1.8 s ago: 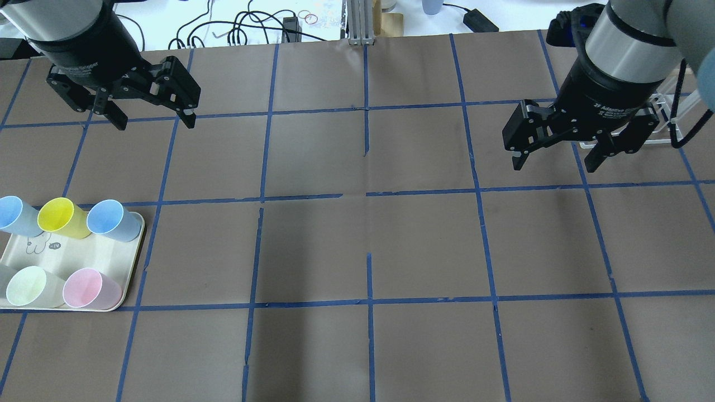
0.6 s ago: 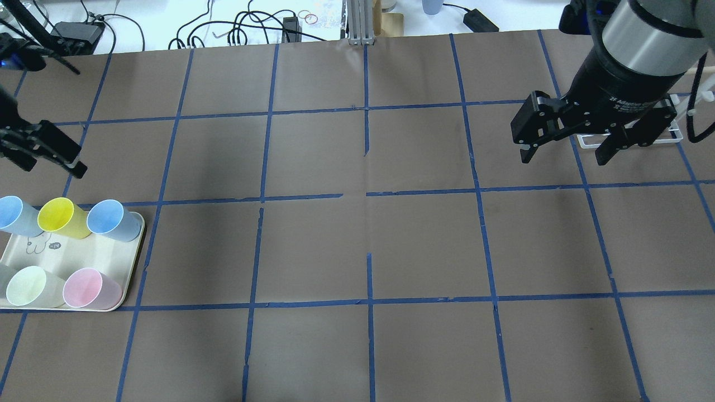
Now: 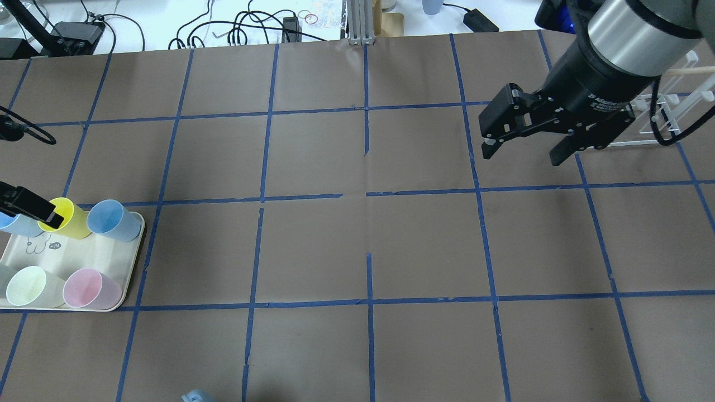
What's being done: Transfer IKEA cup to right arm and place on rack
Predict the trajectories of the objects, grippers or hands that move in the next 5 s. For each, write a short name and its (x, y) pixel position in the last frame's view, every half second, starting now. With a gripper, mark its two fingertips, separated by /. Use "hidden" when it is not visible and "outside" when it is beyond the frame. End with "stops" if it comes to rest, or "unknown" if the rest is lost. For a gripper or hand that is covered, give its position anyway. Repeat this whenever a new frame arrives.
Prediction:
pink plastic cup: (93, 289) (93, 289) (93, 289) (93, 289) (93, 289) (93, 289) (93, 289) (93, 288) (83, 271) (111, 241) (187, 200)
robot's left gripper: (26, 224)/(64, 237) (42, 250)/(73, 268) (49, 258)/(76, 281) (60, 264)/(85, 287) (62, 265)/(87, 289) (65, 266)/(88, 287) (73, 272)/(87, 285) (79, 278)/(79, 279) (64, 265)/(64, 265) (79, 239)/(79, 239) (170, 199)/(170, 199)
robot's right gripper: (465, 147)/(524, 158) (390, 111)/(437, 144) (370, 86)/(402, 138) (373, 64)/(391, 126) (374, 36)/(379, 109) (374, 52)/(377, 119) (378, 39)/(375, 105) (376, 51)/(374, 111) (373, 67)/(375, 124) (374, 63)/(376, 121) (379, 60)/(380, 118)

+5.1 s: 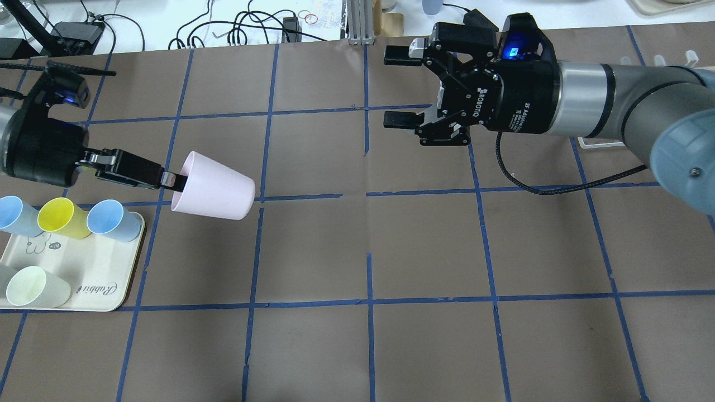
pink plastic cup: (213, 188) (263, 147) (327, 106) (337, 101) (339, 100) (340, 100) (340, 100) (342, 96) (346, 92) (373, 87) (435, 83)
robot's left gripper: (194, 188)/(194, 188) (265, 141)/(265, 141) (309, 117)/(309, 117) (320, 113)/(320, 112) (321, 113)/(321, 113) (321, 113)/(321, 113) (321, 113)/(321, 113) (321, 113)/(321, 113) (321, 117)/(320, 108) (299, 130)/(293, 102) (264, 158)/(269, 137)
robot's right gripper: (384, 58)/(383, 117) (391, 57)/(389, 117) (391, 60)/(389, 123) (389, 58)/(387, 125) (377, 64)/(377, 132) (366, 69)/(368, 138) (362, 74)/(364, 137) (358, 81)/(360, 130) (360, 77)/(362, 127) (385, 54)/(384, 105) (450, 57)/(451, 104)

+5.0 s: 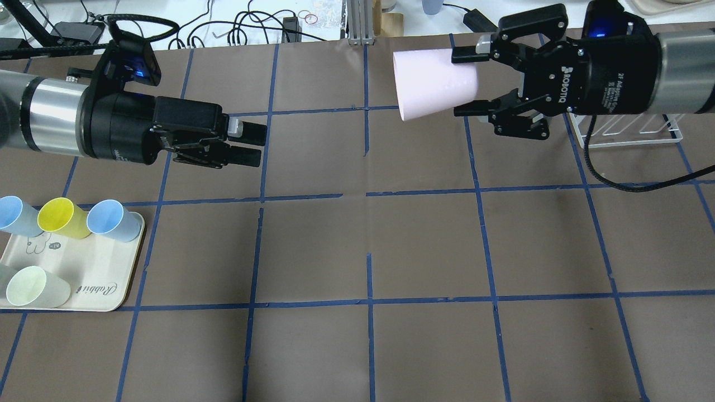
pink plastic cup: (435, 83) (502, 134) (601, 156) (635, 129) (652, 107) (655, 98) (656, 98) (652, 102) (645, 108) (636, 116) (632, 121)
robot's left gripper: (264, 158)/(269, 136) (230, 179)/(255, 169) (218, 162)/(262, 162) (166, 139)/(222, 143) (150, 138)/(207, 146) (143, 129)/(202, 135) (154, 148)/(213, 149) (154, 157)/(213, 158) (152, 147)/(211, 148) (151, 144)/(210, 146) (150, 139)/(209, 141)
robot's right gripper: (449, 56)/(450, 103) (507, 115)/(527, 147) (599, 143)/(633, 156) (638, 120)/(676, 122) (649, 96)/(686, 92) (658, 91)/(693, 85) (656, 92)/(690, 86) (650, 94)/(684, 89) (642, 101)/(674, 96) (635, 109)/(665, 105) (630, 114)/(661, 110)

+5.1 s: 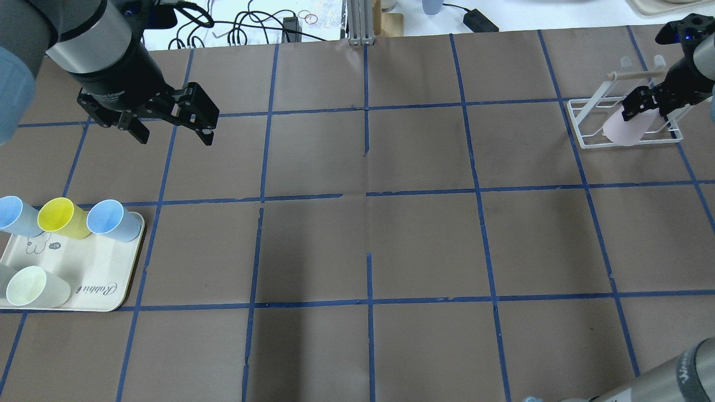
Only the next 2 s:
robot's right gripper: (630, 115)/(662, 111) (630, 114)/(674, 108) (639, 113)/(690, 114) (605, 132)/(662, 137) (528, 148)/(589, 152)

